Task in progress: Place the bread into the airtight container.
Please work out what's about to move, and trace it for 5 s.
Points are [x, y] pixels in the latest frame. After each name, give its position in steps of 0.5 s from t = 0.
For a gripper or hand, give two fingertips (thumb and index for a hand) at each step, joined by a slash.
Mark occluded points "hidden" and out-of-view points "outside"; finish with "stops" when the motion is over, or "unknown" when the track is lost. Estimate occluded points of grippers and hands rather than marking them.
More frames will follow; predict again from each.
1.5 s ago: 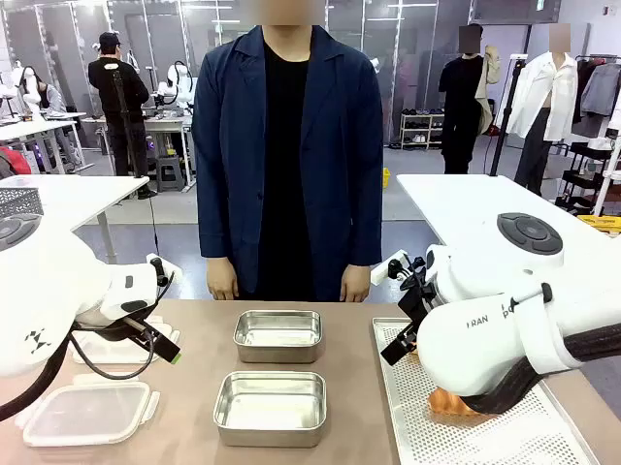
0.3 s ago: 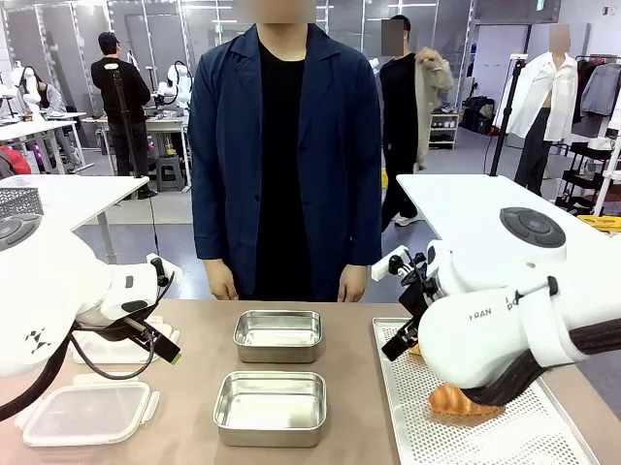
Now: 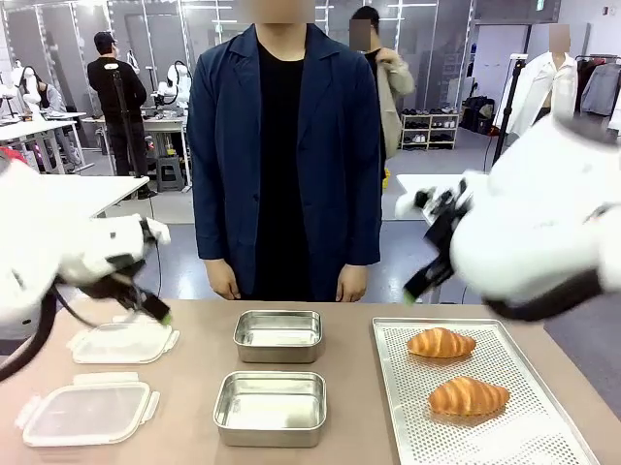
robot's left gripper: [171, 326]/[140, 309] [38, 177]/[3, 167] outside outside stops
robot's right gripper: [441, 278]/[408, 299] [593, 159]/[553, 176] outside outside outside [610, 180]/outside [540, 289]/[570, 335] [540, 297]/[567, 342] [521, 309]/[548, 352] [480, 340]/[500, 379] [468, 363]/[488, 399]

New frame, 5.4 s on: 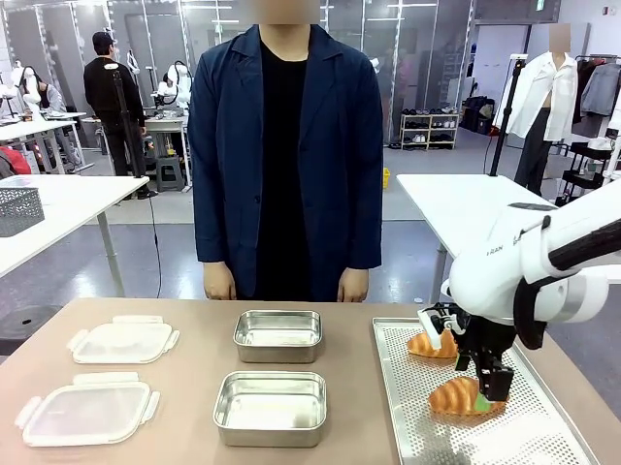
large croissant: [469, 397] [469, 397] [469, 398] [461, 371] [361, 367] [294, 369] [276, 382] [275, 392] [278, 406] stops
robot's right gripper: [462, 371]/[480, 407] [457, 386]/[474, 420] [458, 396]/[467, 414] [446, 368]/[454, 385] [357, 350]/[357, 367] [280, 372]/[274, 387] [272, 381]/[265, 396] [275, 384]/[265, 408] [275, 372]/[261, 403] stops

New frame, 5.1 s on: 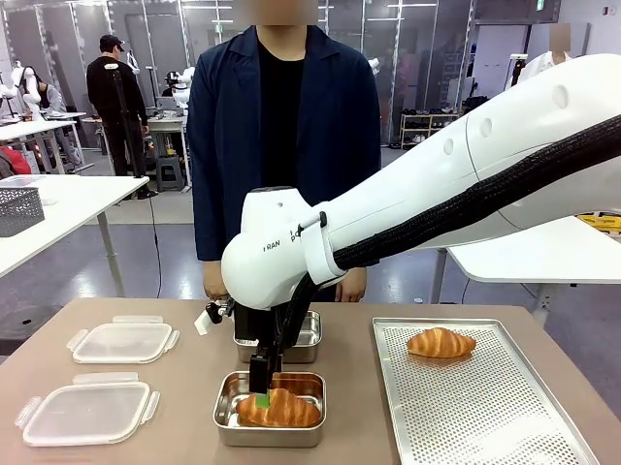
large clear plastic lid: [87, 412] [87, 412] [87, 412] [87, 412] [87, 412] [171, 383] [254, 354] [271, 399] stops
hand on the left: [234, 297]/[228, 303] [236, 296]/[230, 302] [238, 296]/[231, 302] [235, 277]/[237, 285] [60, 347]/[47, 366] [129, 344]/[115, 360] [197, 342]/[183, 355] [219, 393]/[206, 409] [260, 369]/[270, 419] [238, 346]/[243, 398] [200, 324]/[194, 370]
hand on the right: [336, 299]/[343, 305] [338, 299]/[344, 305] [342, 299]/[349, 305] [304, 268]/[303, 277] [172, 341]/[177, 367] [243, 343]/[249, 362] [314, 345]/[321, 357] [327, 398]/[342, 414] [295, 370]/[274, 413] [310, 348]/[295, 395] [338, 328]/[339, 373]
robot's right gripper: [276, 373]/[262, 405] [283, 358]/[269, 388] [357, 288]/[340, 309] [506, 225]/[480, 242] outside outside outside [510, 269]/[505, 289] outside outside outside

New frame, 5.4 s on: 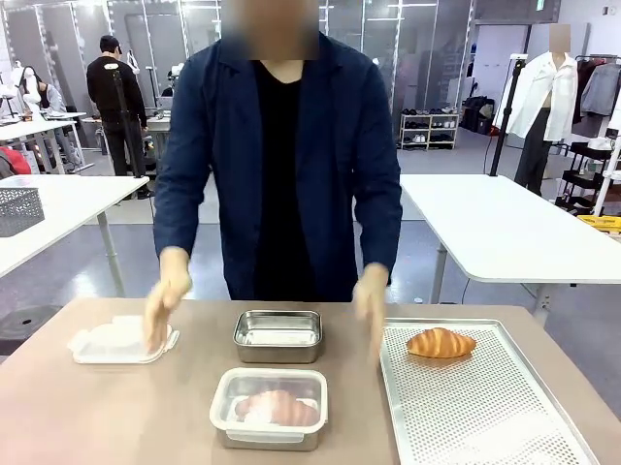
hand on the left: [170, 306]/[155, 347] [197, 296]/[188, 313] [222, 292]/[216, 299] [246, 292]/[240, 299] [271, 292]/[265, 299] [256, 292]/[250, 299] [239, 292]/[233, 299] [230, 294]/[225, 300] stops
hand on the right: [360, 312]/[374, 356] [357, 285]/[363, 304] [355, 280]/[359, 288] [354, 289]/[360, 295] [353, 298]/[361, 303] [368, 298]/[374, 303] [337, 299]/[344, 304] stops
robot's right gripper: outside outside outside outside [511, 234]/[529, 285] [487, 279]/[506, 324] [483, 272]/[503, 317] [454, 294]/[473, 334] [435, 306]/[451, 339] [432, 317]/[443, 346] [432, 335]/[438, 352]

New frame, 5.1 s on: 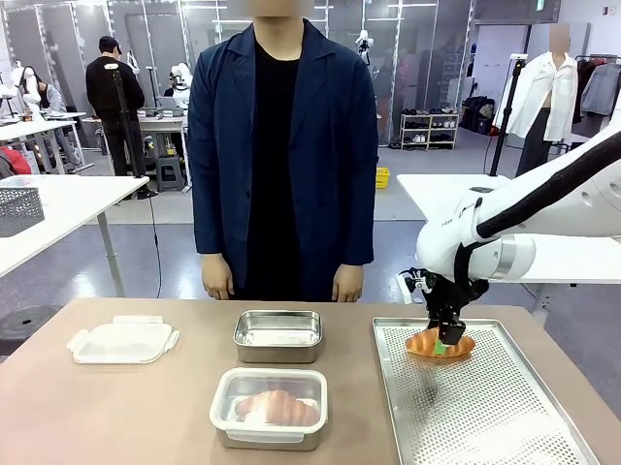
small croissant: [441, 343] [432, 333] [397, 291] [318, 290] [281, 309] [278, 319] [276, 336] stops
hand on the left: [232, 294]/[226, 300] [232, 292]/[226, 298] [233, 292]/[227, 298] [233, 294]/[227, 300] [233, 294]/[227, 300] [242, 292]/[236, 299] [255, 291]/[250, 298] [263, 289]/[259, 295] [264, 288]/[260, 295] [265, 287]/[260, 294] [253, 286]/[248, 294]
hand on the right: [333, 298]/[340, 304] [334, 297]/[341, 303] [335, 295]/[342, 302] [335, 296]/[342, 303] [336, 299]/[343, 304] [345, 299]/[351, 305] [356, 300]/[363, 305] [366, 299]/[373, 305] [366, 299]/[373, 305] [368, 299]/[375, 305] [348, 297]/[354, 304]
robot's right gripper: [432, 336]/[437, 351] [432, 335]/[435, 342] [387, 286]/[388, 293] [315, 287]/[315, 293] [279, 307]/[277, 313] [277, 310]/[271, 331] [274, 303]/[267, 327] [274, 304]/[266, 328] [274, 304]/[266, 328] [278, 296]/[270, 320] [361, 249]/[343, 268]

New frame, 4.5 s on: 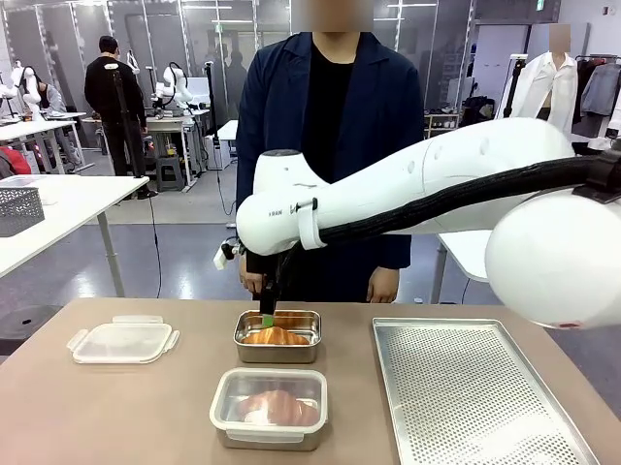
small clear plastic lid: [123, 341] [123, 341] [123, 341] [143, 312] [242, 295] [275, 320] [278, 327] stops
hand on the left: [265, 287]/[260, 294] [253, 286]/[248, 294] [127, 294]/[117, 305] [105, 304]/[100, 314] [196, 298]/[192, 309] [227, 319]/[222, 328] [264, 307]/[267, 339] [260, 297]/[266, 327] [244, 290]/[251, 310] [228, 282]/[236, 293] [217, 286]/[213, 294]
hand on the right: [368, 299]/[375, 305] [348, 297]/[354, 304] [223, 278]/[220, 296] [208, 293]/[199, 311] [289, 284]/[291, 294] [320, 316]/[329, 327] [299, 307]/[284, 331] [316, 291]/[299, 316] [345, 275]/[333, 297] [375, 259]/[368, 279] [365, 267]/[364, 278]
robot's right gripper: [278, 296]/[270, 320] [361, 249]/[343, 268] [465, 233]/[431, 245] [586, 178]/[531, 186] outside/[595, 143] outside/[596, 150] stops

